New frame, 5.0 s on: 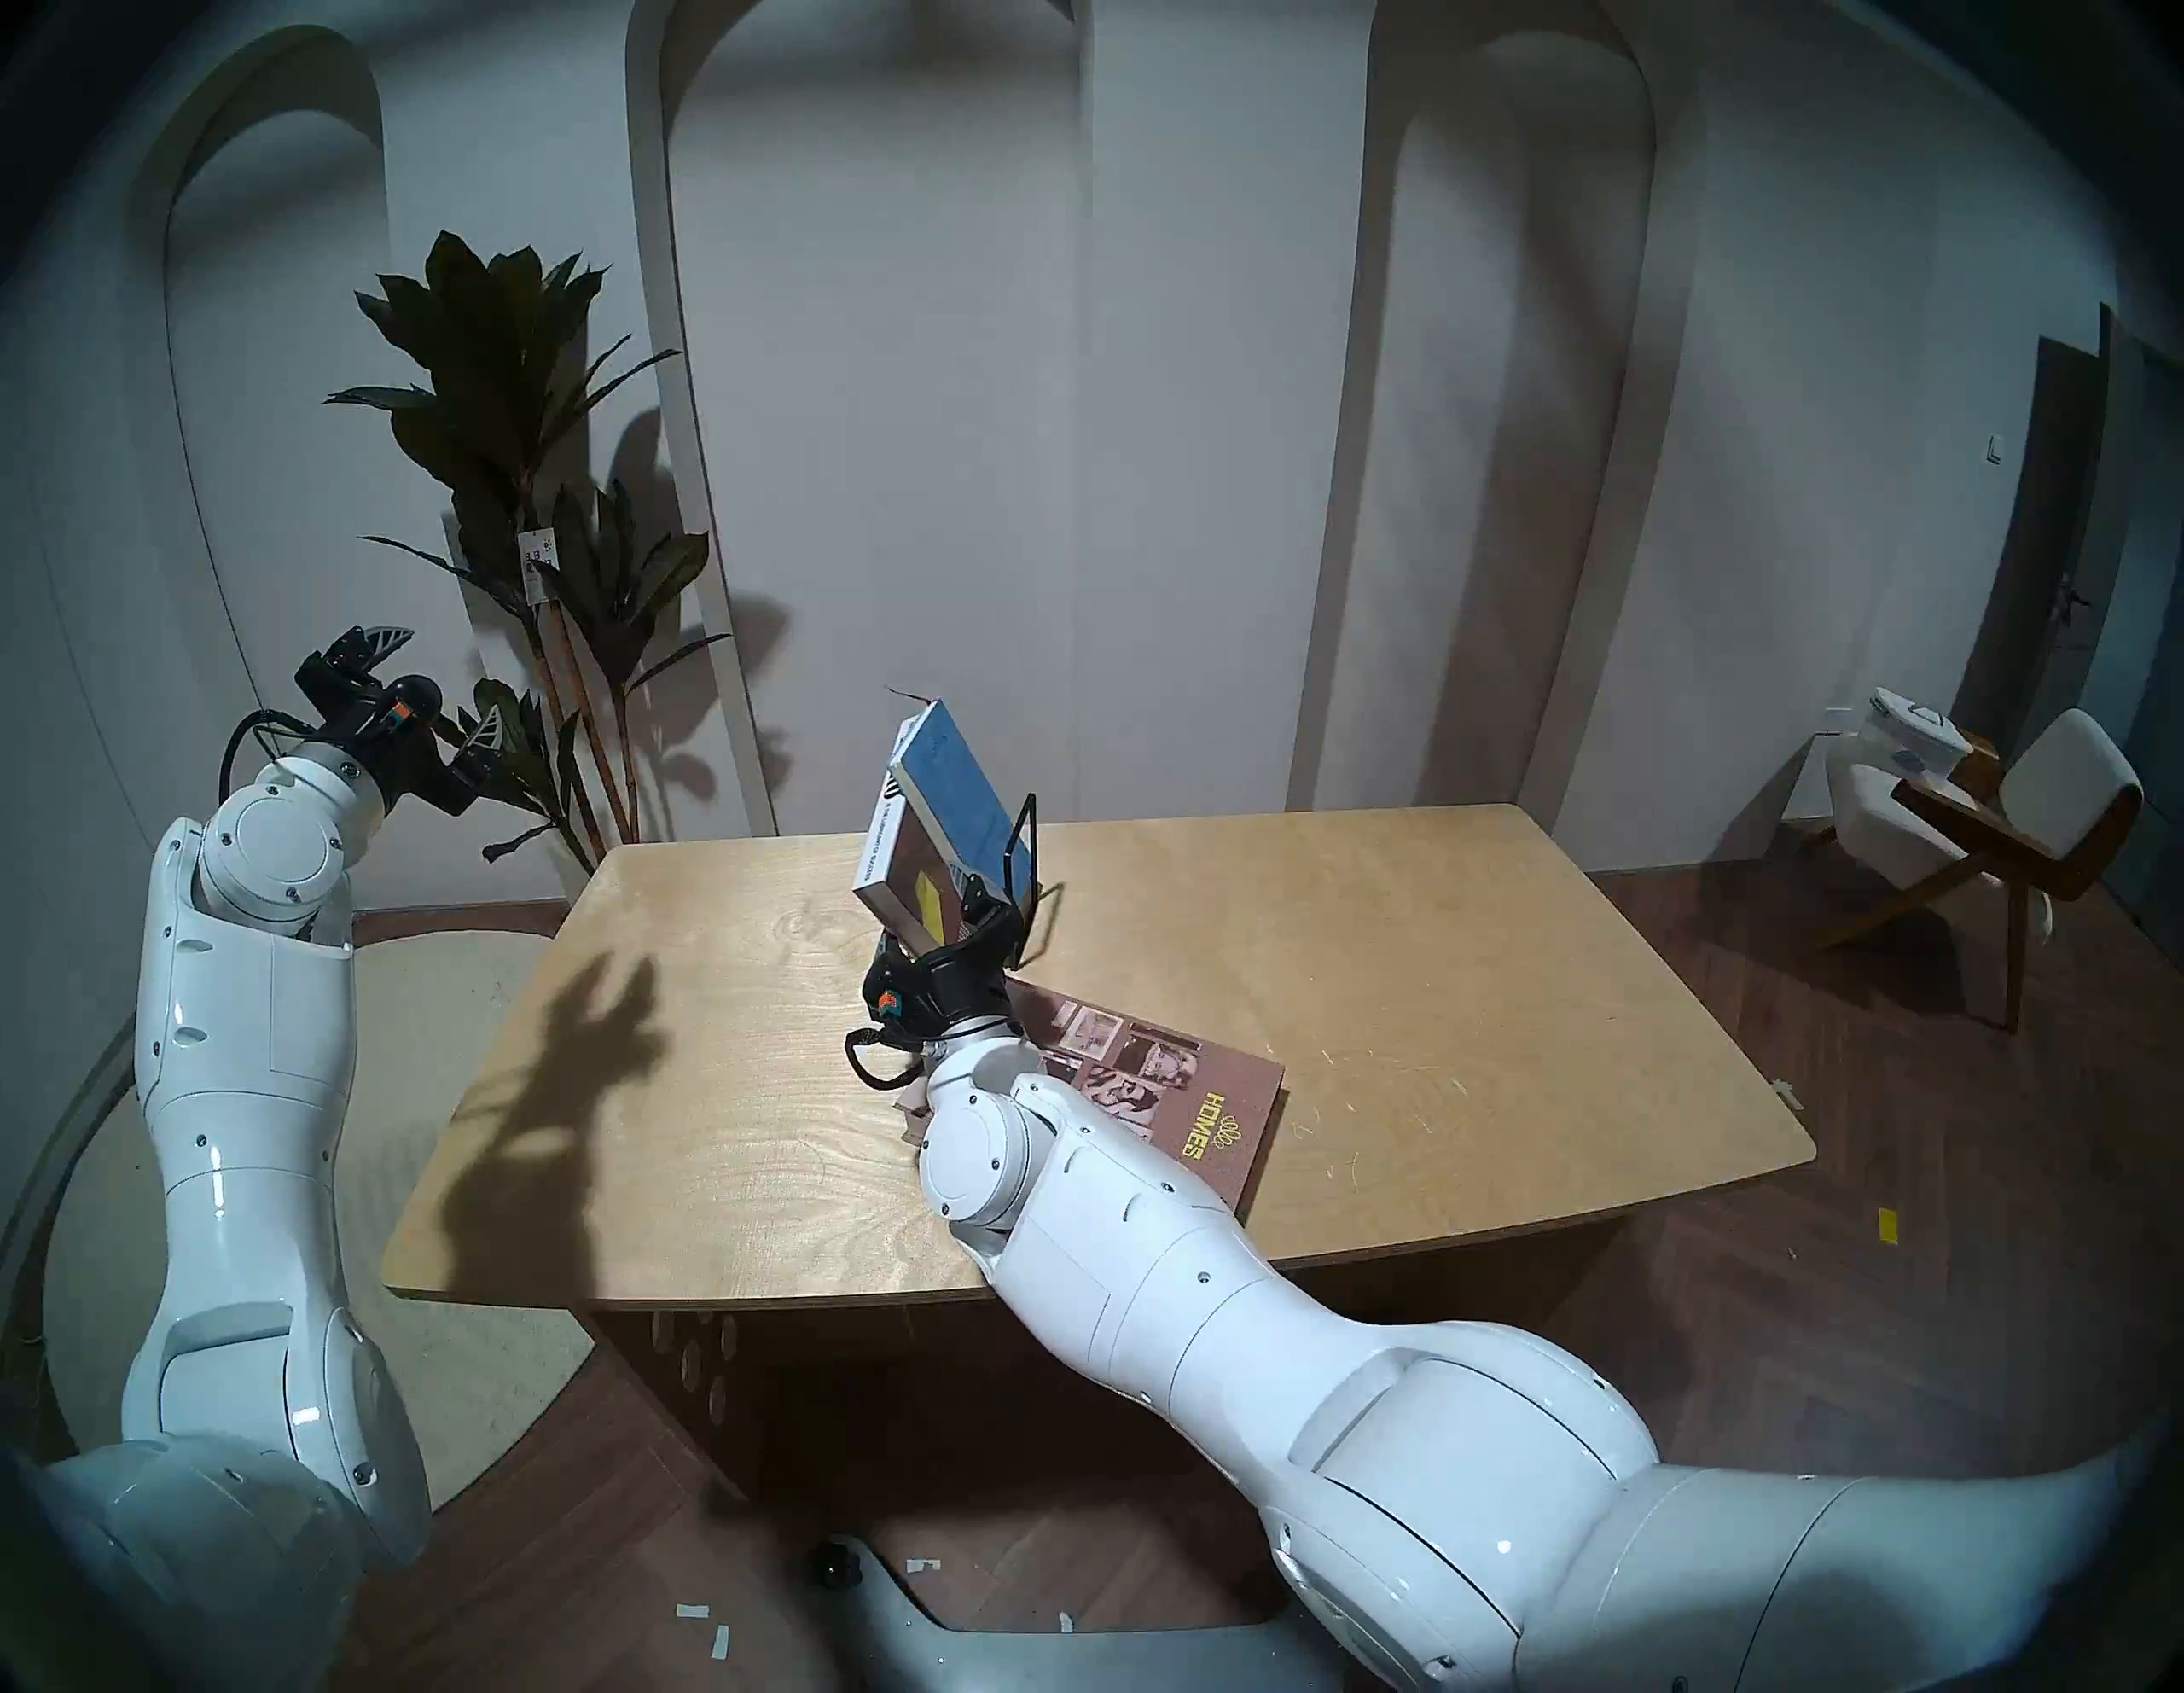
brown book with white spine: (928, 877) (949, 864) (955, 857) (970, 834) (1005, 829) (1030, 832) (1026, 838) (1031, 837) (1040, 833) (1050, 820) (1062, 774)
blue book: (966, 823) (976, 819) (983, 819) (1008, 816) (1044, 813) (1059, 812) (1050, 815) (1058, 815) (1071, 813) (1087, 812) (1113, 808)
black wire book stand: (973, 891) (983, 884) (986, 884) (1003, 884) (1023, 884) (1038, 881) (1046, 878) (1055, 876) (1064, 875) (1073, 874) (1082, 874)
robot's right gripper: (933, 866)/(875, 931) (946, 882)/(912, 915) (945, 893)/(929, 904) (943, 851)/(928, 861) (991, 839)/(974, 846) (1045, 882)/(1028, 886) (1093, 876)/(1010, 894) (1076, 870)/(993, 892) (1070, 887)/(1049, 893) (1070, 870)/(1049, 876) (1078, 806)/(1057, 811)

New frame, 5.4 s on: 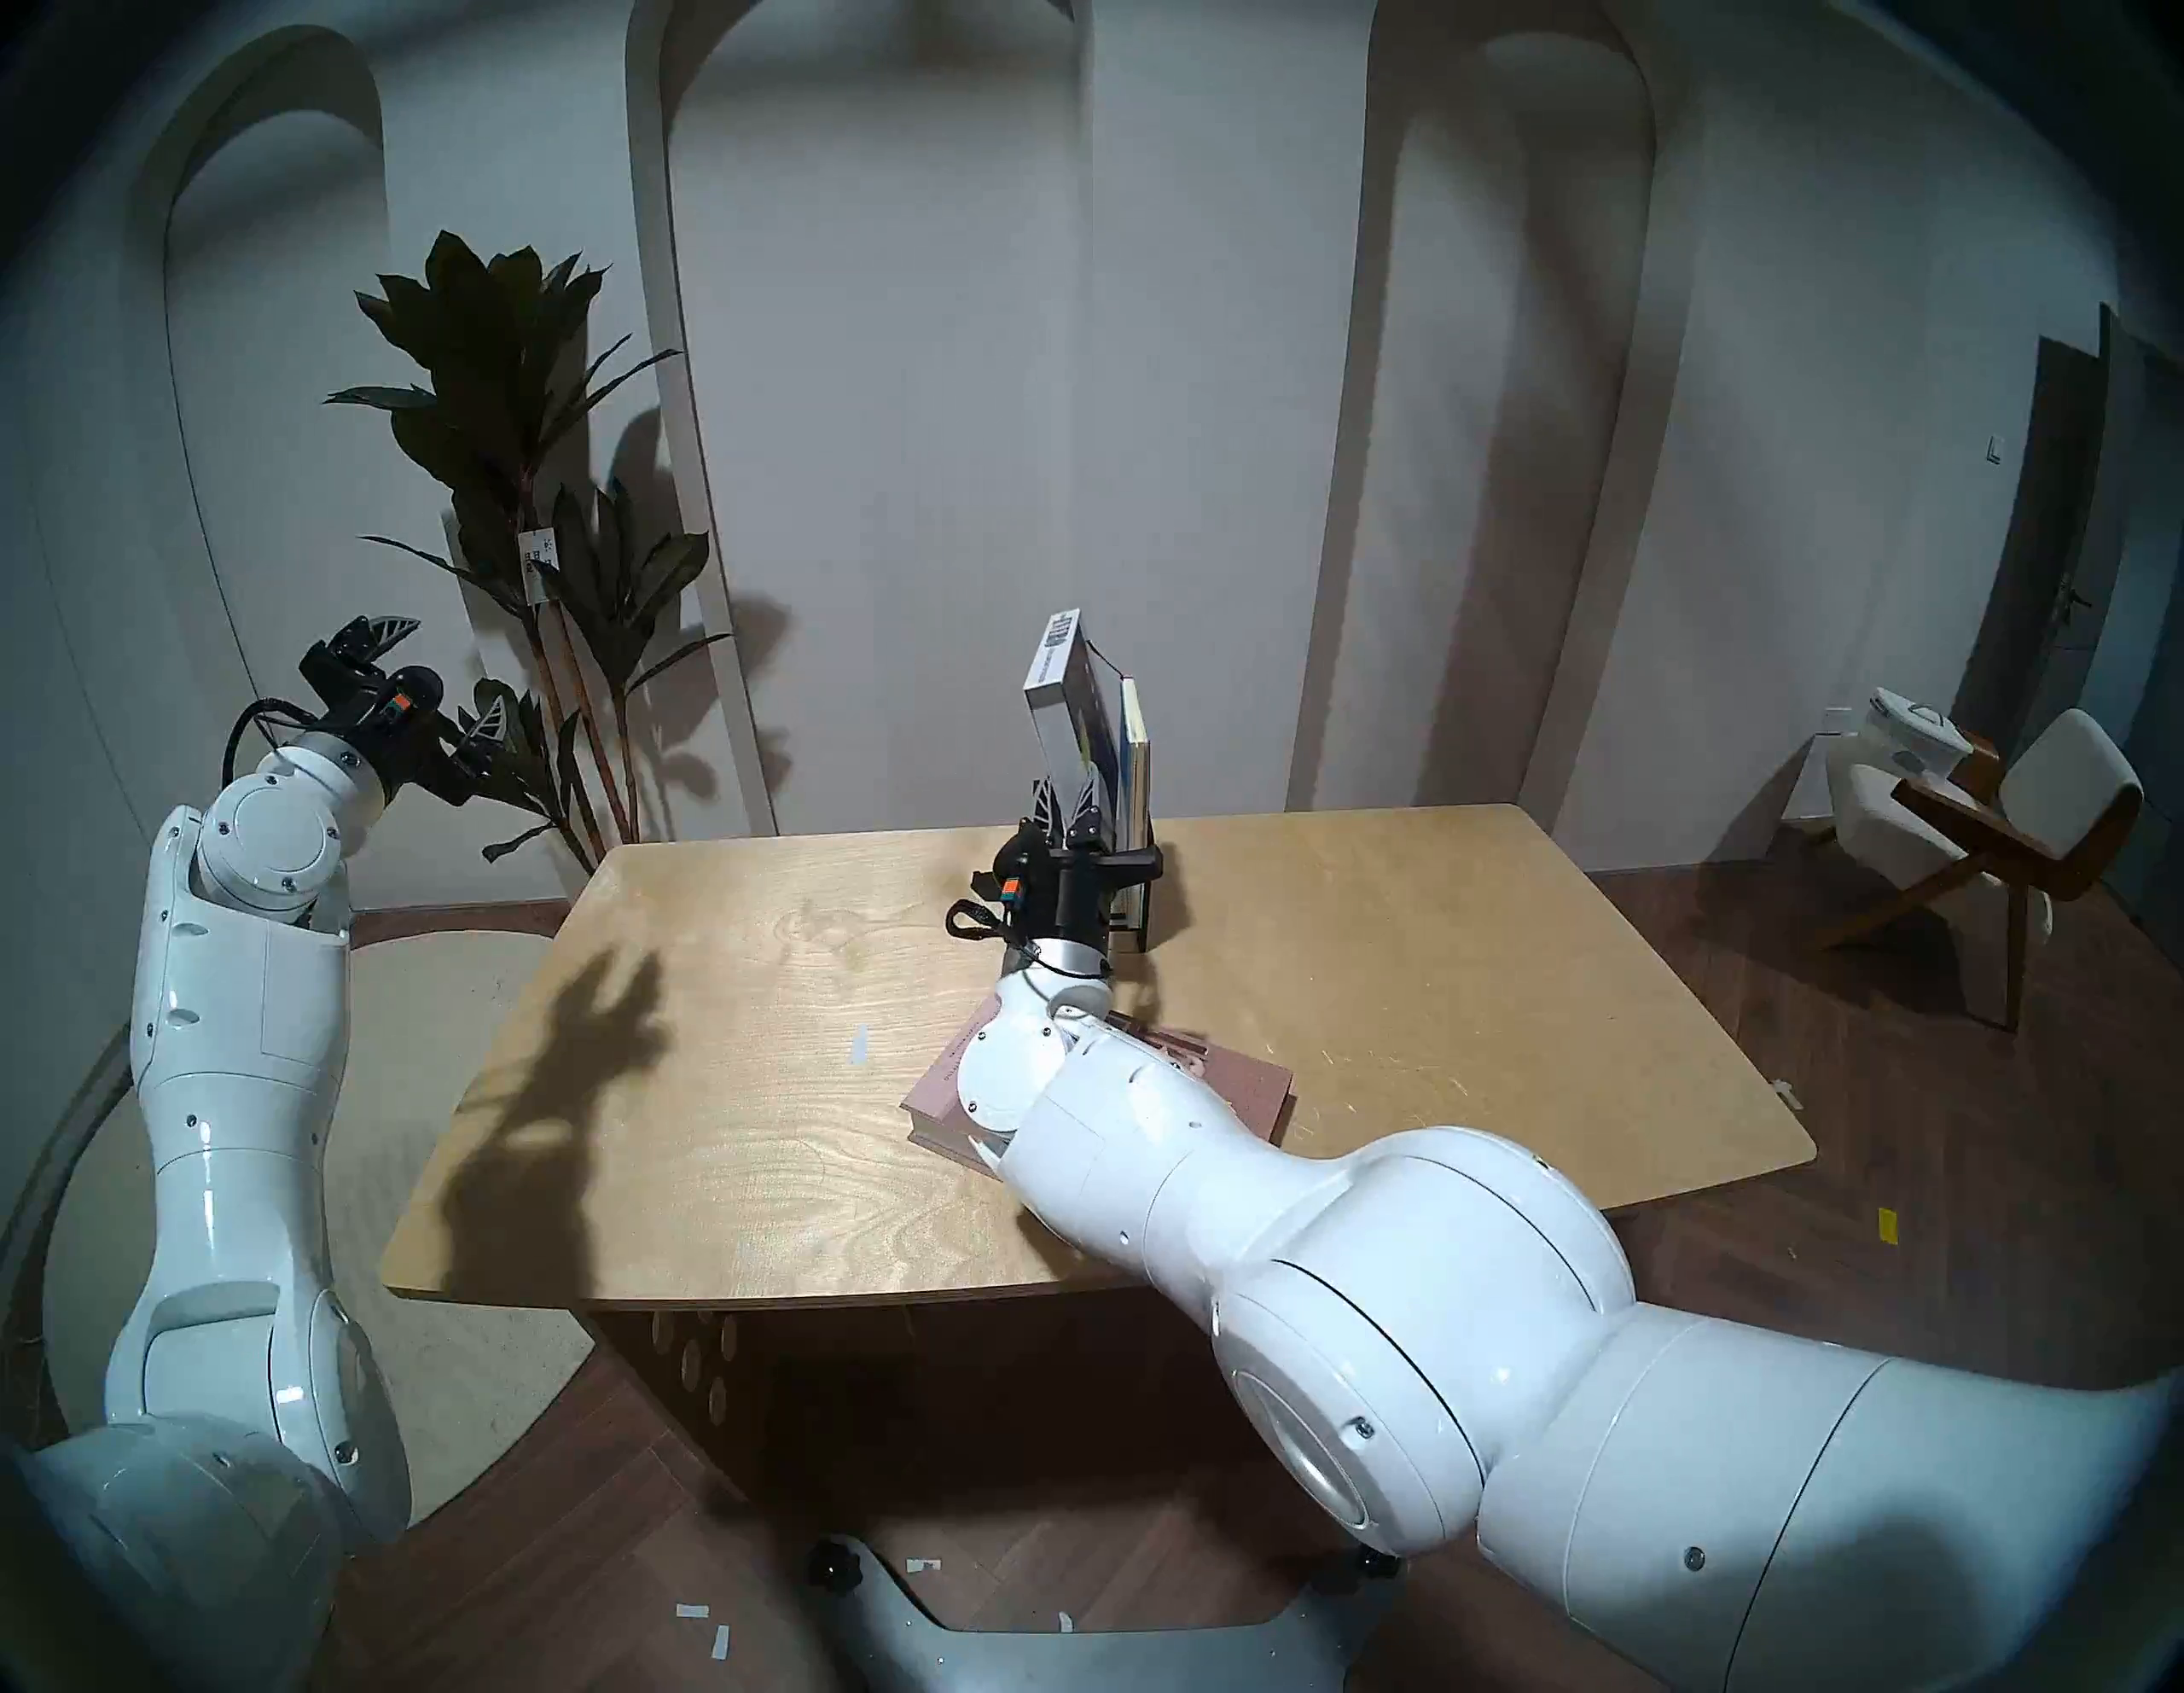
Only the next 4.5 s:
brown book with white spine: (1071, 737) (1025, 626) (983, 528) (997, 477) (1041, 470) (1035, 490) (1002, 511) (1003, 506) (1024, 513) (973, 540)
blue book: (1133, 806) (1099, 814) (1064, 823) stops
robot's right gripper: (1069, 762)/(1046, 767) (1035, 697)/(1010, 701) (973, 610)/(945, 615) (1012, 567)/(983, 573) (1071, 555)/(1043, 562) (1075, 571)/(1049, 582) (1043, 589)/(1019, 605) (1058, 568)/(1035, 587) (1093, 573)/(1072, 593) (1060, 587)/(1042, 610)

